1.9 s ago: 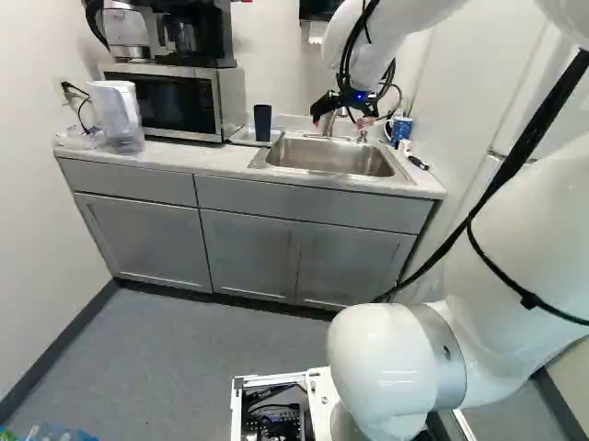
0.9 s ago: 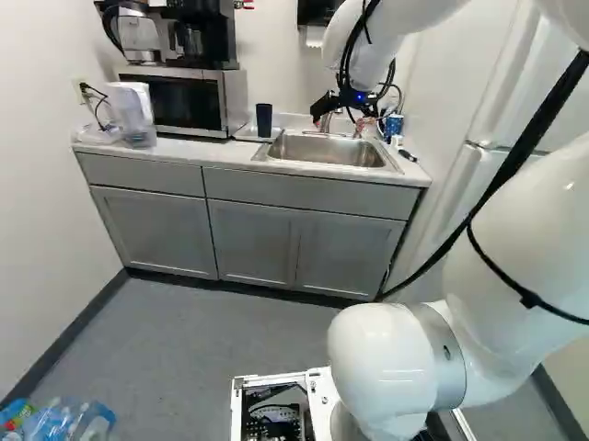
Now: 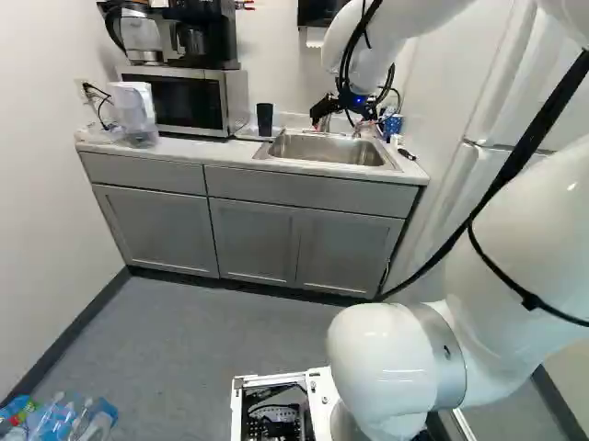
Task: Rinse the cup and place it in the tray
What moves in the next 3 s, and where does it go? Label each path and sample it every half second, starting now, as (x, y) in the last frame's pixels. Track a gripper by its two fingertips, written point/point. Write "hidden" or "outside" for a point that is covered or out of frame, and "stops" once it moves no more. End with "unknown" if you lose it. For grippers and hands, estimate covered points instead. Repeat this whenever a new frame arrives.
black two-finger gripper: (315, 129)/(358, 131) (311, 137)/(357, 140) (307, 145)/(355, 149) (305, 156)/(355, 160) (304, 171)/(353, 175) (302, 186)/(352, 190) (302, 196)/(352, 201)

